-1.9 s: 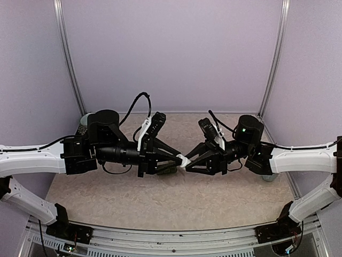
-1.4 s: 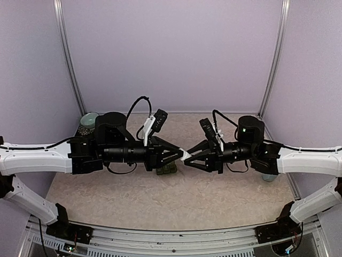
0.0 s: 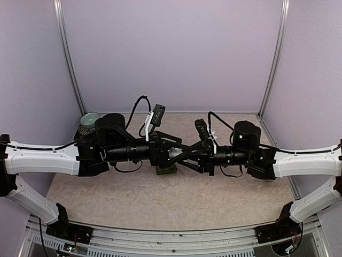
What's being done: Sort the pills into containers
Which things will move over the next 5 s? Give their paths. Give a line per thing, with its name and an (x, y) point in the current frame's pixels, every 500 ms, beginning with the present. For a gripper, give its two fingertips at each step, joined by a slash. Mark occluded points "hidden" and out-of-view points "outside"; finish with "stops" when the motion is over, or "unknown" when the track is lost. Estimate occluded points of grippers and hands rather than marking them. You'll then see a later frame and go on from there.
white pill bottle: (179, 155) (180, 154) (181, 153) (182, 152) (183, 150) (185, 148) (186, 149) (186, 150) (185, 150) (183, 150) (181, 149)
white bottle cap: (174, 152) (174, 151) (175, 151) (176, 149) (178, 146) (181, 143) (181, 144) (181, 146) (179, 146) (177, 145) (174, 144)
robot's left gripper: (181, 141)/(191, 150) (183, 139)/(192, 149) (185, 139)/(193, 149) (183, 139)/(193, 150) (181, 139)/(191, 149) (177, 134)/(189, 144) (177, 136)/(188, 144) (180, 140)/(186, 145) (181, 141)/(185, 143) (176, 143)/(179, 144) (171, 142)/(175, 143)
robot's right gripper: (178, 160)/(178, 155) (177, 161)/(177, 156) (176, 155)/(177, 150) (181, 152)/(182, 148) (185, 148)/(186, 144) (185, 152)/(186, 147) (185, 153)/(185, 148) (185, 154)/(185, 149) (185, 154)/(186, 149) (183, 156)/(184, 151) (179, 155)/(180, 150)

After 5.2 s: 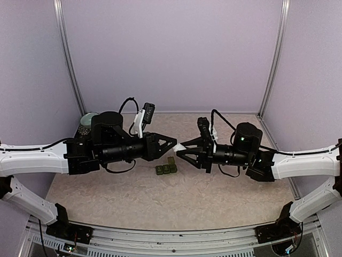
white pill bottle: (181, 149) (182, 153) (183, 157) (183, 160) (182, 163) (180, 165) (178, 167) (179, 171) (179, 169) (177, 165) (177, 164)
robot's left gripper: (170, 140)/(175, 140) (164, 120)/(169, 119) (147, 137)/(152, 136) (142, 137)/(146, 136) (137, 138)/(141, 137) (136, 140)/(140, 139) (136, 140)/(140, 139) (136, 142)/(140, 141) stops
robot's right gripper: (178, 153)/(180, 147) (178, 155)/(181, 149) (183, 163)/(186, 158) (184, 165)/(188, 160) (181, 166)/(184, 161) (178, 169)/(181, 165) (176, 170)/(179, 166) (178, 174)/(181, 170) (178, 172)/(181, 168) (176, 168)/(179, 164) (176, 167)/(179, 163)

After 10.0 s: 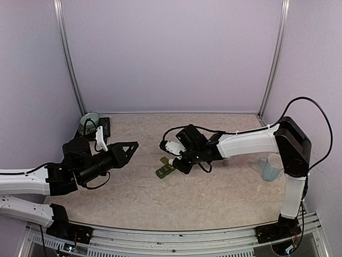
white pill bottle: (175, 162) (177, 165) (180, 166) (183, 153) (185, 144) (184, 144) (182, 149) (181, 146) (179, 144) (178, 144) (176, 144)
robot's left gripper: (133, 145)/(136, 144) (133, 145)/(136, 144) (133, 145)/(136, 144) (134, 144)/(138, 143) (153, 136)/(156, 135) (165, 137)/(168, 137) (171, 138)/(174, 139) (173, 139)/(176, 139) (171, 135)/(175, 135) stops
robot's right gripper: (174, 166)/(177, 161) (176, 170)/(179, 166) (179, 170)/(182, 165) (180, 157)/(184, 152) (181, 146)/(186, 140) (181, 148)/(185, 141) (178, 154)/(182, 146) (176, 152)/(180, 144) (173, 147)/(178, 141) stops

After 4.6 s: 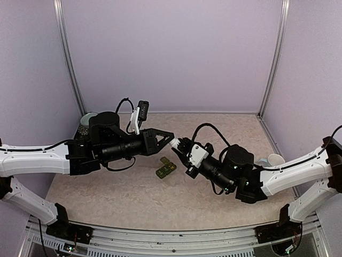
white pill bottle: (177, 145) (177, 143) (181, 139) (183, 141) (184, 143) (186, 147) (186, 147) (187, 142) (184, 144) (183, 144) (186, 141)
white bottle cap: hidden hidden hidden hidden hidden (181, 142) (180, 142) (182, 137) (178, 139) (177, 138) (181, 135)
robot's left gripper: (169, 137)/(173, 136) (169, 137)/(173, 136) (173, 132)/(177, 131) (175, 133)/(178, 133) (177, 135)/(180, 136) (181, 138)/(184, 141) (183, 145)/(187, 151) (175, 143)/(184, 154) (175, 128)/(189, 134) (174, 130)/(190, 136) (173, 130)/(187, 135)
robot's right gripper: (172, 149)/(177, 142) (172, 147)/(177, 141) (175, 143)/(181, 136) (176, 145)/(181, 138) (179, 148)/(183, 140) (183, 152)/(185, 145) (183, 154)/(185, 146) (185, 147)/(188, 141) (181, 150)/(183, 143) (181, 149)/(183, 143) (183, 146)/(186, 140)

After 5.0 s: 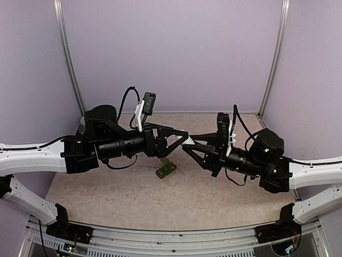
robot's left gripper: (173, 130)/(187, 135) (170, 131)/(183, 135) (165, 130)/(178, 134) (177, 129)/(192, 134) (178, 126)/(192, 131) (175, 126)/(189, 130) (171, 130)/(184, 134) (166, 130)/(179, 134) (170, 122)/(183, 124) (179, 128)/(186, 130) (180, 130)/(184, 131)
robot's right gripper: (184, 146)/(186, 139) (187, 143)/(189, 136) (186, 142)/(189, 136) (180, 146)/(182, 139) (180, 146)/(182, 139) (180, 146)/(183, 140) (183, 146)/(186, 139) (188, 140)/(191, 133) (180, 143)/(184, 137) stops

